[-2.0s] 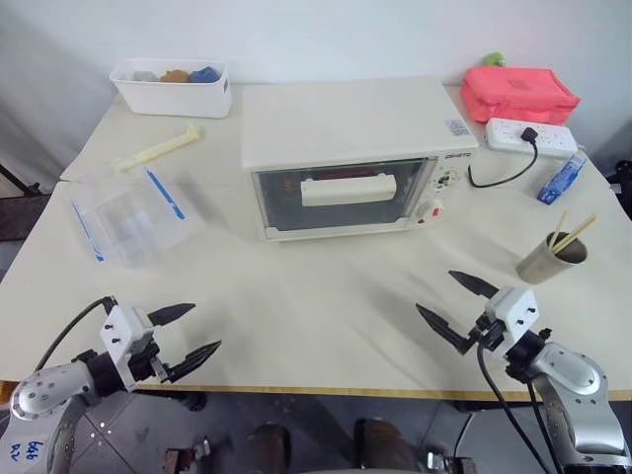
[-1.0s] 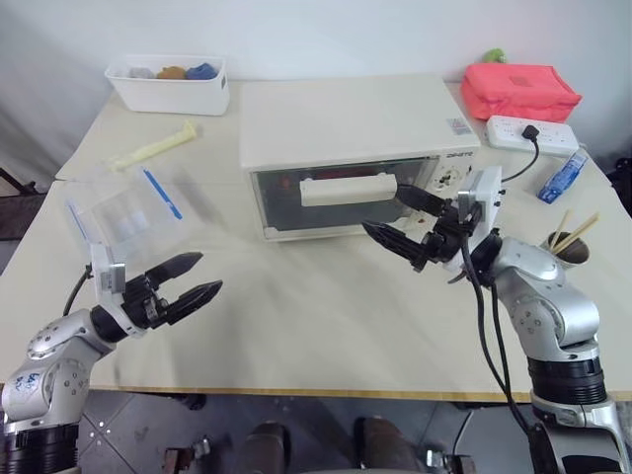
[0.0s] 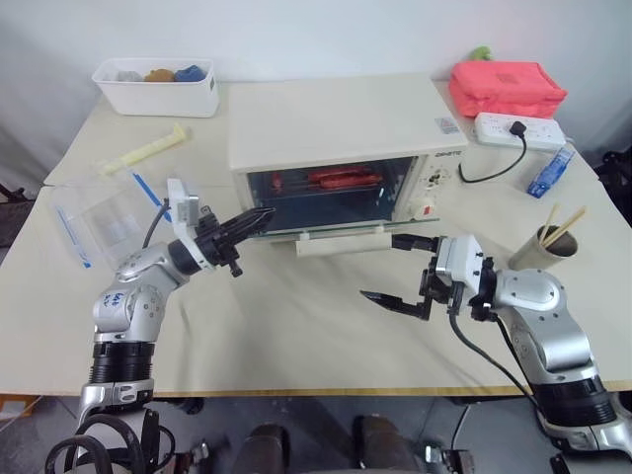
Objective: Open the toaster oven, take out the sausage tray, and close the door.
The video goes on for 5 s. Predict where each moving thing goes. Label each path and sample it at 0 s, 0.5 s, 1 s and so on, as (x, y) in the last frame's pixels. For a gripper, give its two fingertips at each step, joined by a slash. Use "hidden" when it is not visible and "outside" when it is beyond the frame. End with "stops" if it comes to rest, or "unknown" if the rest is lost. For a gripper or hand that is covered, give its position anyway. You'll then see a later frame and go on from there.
glass oven door with white handle: (336, 232) (344, 270) (338, 272) (332, 273) (328, 273) (322, 271) (322, 269) (336, 269) stops
ridged metal baking tray: (327, 177) (337, 177) (330, 176) (325, 176) (321, 177) (315, 178) (316, 206) (339, 234) (342, 250) (337, 248) (332, 249)
red sausage: (276, 179) (288, 178) (281, 178) (274, 178) (269, 179) (263, 180) (267, 206) (287, 234) (287, 254) (287, 252) (297, 249)
red sausage: (338, 174) (348, 175) (341, 174) (335, 172) (331, 171) (324, 171) (331, 210) (358, 239) (363, 252) (359, 249) (354, 249)
red sausage: (351, 182) (361, 182) (355, 181) (350, 180) (347, 180) (343, 182) (354, 222) (383, 251) (388, 262) (384, 258) (381, 258)
left gripper: (274, 207)/(275, 211) (278, 262)/(282, 270) (243, 262)/(261, 287) (227, 245)/(253, 279) (243, 208)/(267, 242) (249, 180)/(272, 211) (246, 185)/(267, 217) (255, 203)/(270, 228) (264, 235)/(265, 240) (275, 249)/(276, 254) (290, 256)/(289, 261)
right gripper: (383, 240)/(359, 291) (443, 271)/(416, 304) (371, 200)/(355, 211) (326, 169)/(316, 185) (315, 177)/(310, 188) (304, 185)/(303, 190) (310, 229)/(311, 234) (336, 260)/(337, 265) (344, 276)/(345, 281) (340, 274)/(341, 279) (336, 275)/(337, 281)

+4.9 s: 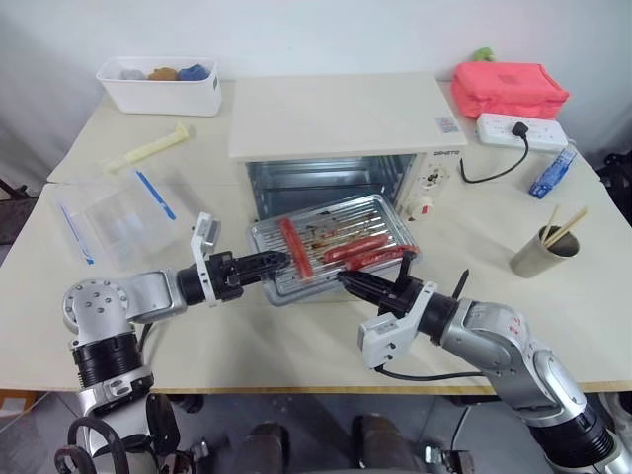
glass oven door with white handle: (336, 269) (331, 269) (325, 269) (329, 268) (333, 268) (333, 257) (341, 207) (343, 195) (348, 195) (356, 195) (344, 195)
ridged metal baking tray: (333, 248) (327, 252) (272, 271) (201, 282) (129, 293) (129, 281) (156, 271) (231, 296) (303, 291) (337, 304) (333, 311)
red sausage: (296, 248) (301, 253) (276, 269) (211, 277) (146, 284) (142, 274) (168, 264) (243, 292) (306, 292) (339, 309) (336, 315)
red sausage: (355, 248) (349, 253) (312, 262) (241, 255) (171, 247) (164, 237) (189, 229) (278, 272) (343, 283) (374, 312) (370, 319)
red sausage: (381, 257) (378, 262) (341, 272) (266, 255) (191, 237) (180, 237) (205, 233) (286, 283) (346, 299) (375, 328) (371, 336)
left gripper: (290, 257)/(290, 262) (287, 254)/(286, 259) (244, 273)/(242, 278) (180, 302)/(180, 308) (116, 332)/(117, 338) (117, 318)/(119, 324) (142, 307)/(143, 313) (199, 309)/(200, 315) (267, 290)/(266, 295) (303, 295)/(302, 298) (275, 300)/(277, 311)
right gripper: (337, 274)/(338, 278) (336, 278)/(336, 289) (353, 287)/(350, 310) (385, 289)/(384, 302) (417, 290)/(418, 293) (395, 272)/(395, 277) (406, 218)/(405, 222) (458, 264)/(443, 303) (491, 293)/(463, 342) (508, 308)/(472, 355) (500, 305)/(468, 353)

